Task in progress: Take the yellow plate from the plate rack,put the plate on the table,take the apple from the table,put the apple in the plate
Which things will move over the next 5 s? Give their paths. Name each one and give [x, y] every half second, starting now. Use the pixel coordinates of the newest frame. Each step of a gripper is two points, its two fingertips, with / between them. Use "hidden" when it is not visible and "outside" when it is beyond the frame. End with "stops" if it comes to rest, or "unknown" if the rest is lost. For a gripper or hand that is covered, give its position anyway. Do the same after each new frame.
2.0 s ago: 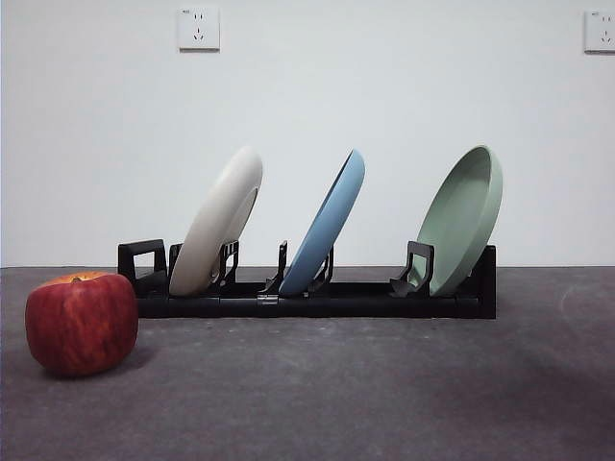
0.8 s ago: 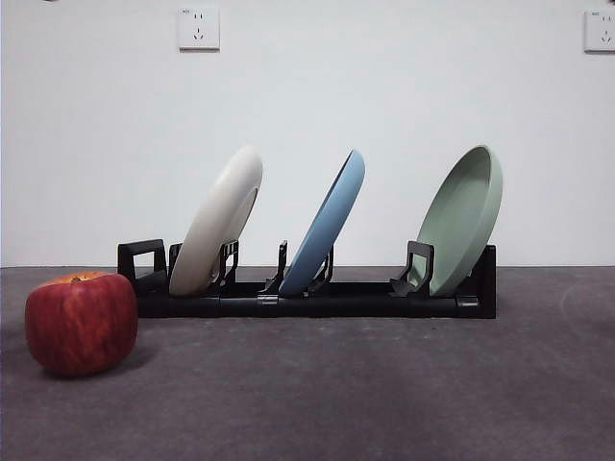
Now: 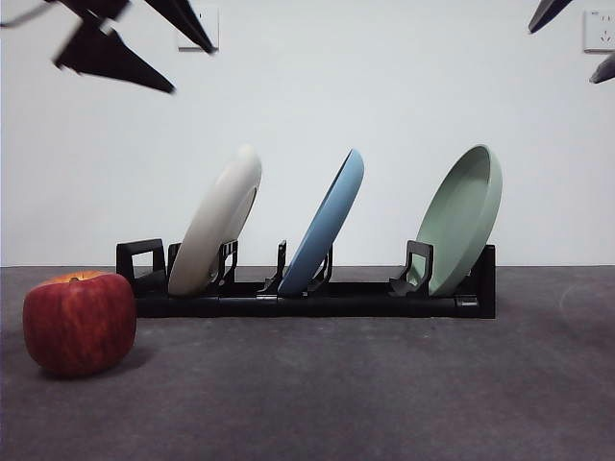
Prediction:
pale cream plate: [217, 221] [217, 221] [216, 212] [175, 54] [129, 12] [280, 132] [332, 291] [352, 357] stops
left gripper: [174, 91]/[213, 52] [218, 173]/[259, 151] [237, 160]/[251, 163] outside outside outside [419, 357]/[436, 380] [403, 280]/[442, 301] outside outside outside
right gripper: [530, 33]/[591, 82] [530, 33]/[591, 82] [530, 33]/[591, 82] [530, 33]/[591, 82] [526, 23]/[585, 67] [524, 0]/[579, 15] outside outside outside outside [192, 0]/[276, 13]

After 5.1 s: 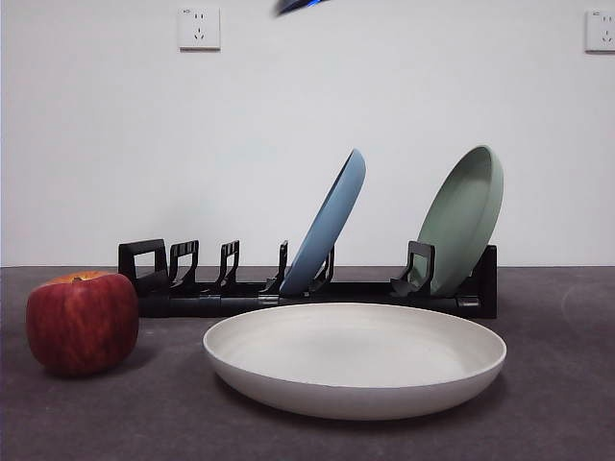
red apple: [82, 324] [82, 324] [82, 324] [165, 203] [298, 83] [394, 197] [377, 316] [375, 320] [376, 320] [371, 319] [369, 320]
right gripper: [192, 0]/[276, 13] [8, 166]/[133, 194] [13, 308]/[126, 296] [105, 210]/[204, 208] [245, 84]/[331, 96] [339, 212]/[428, 197] [322, 325]/[414, 309] [315, 332]/[413, 316] [304, 311]/[410, 307] [310, 170]/[390, 187] [350, 14]/[390, 35]

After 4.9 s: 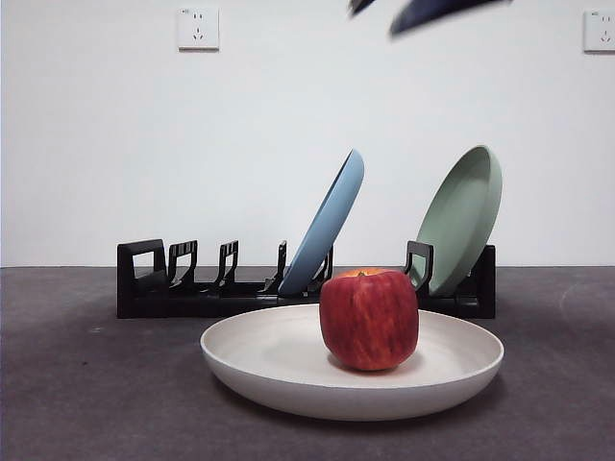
left gripper: outside outside [133, 64]/[141, 53] [92, 116]/[101, 104] [80, 122]/[89, 109] outside outside outside outside outside outside
right gripper: [350, 14]/[390, 35] outside [517, 98]/[521, 107] [522, 135]/[526, 147] [522, 135]/[526, 147] [522, 135]/[526, 147] [522, 135]/[526, 147] [530, 139]/[535, 150] outside outside outside

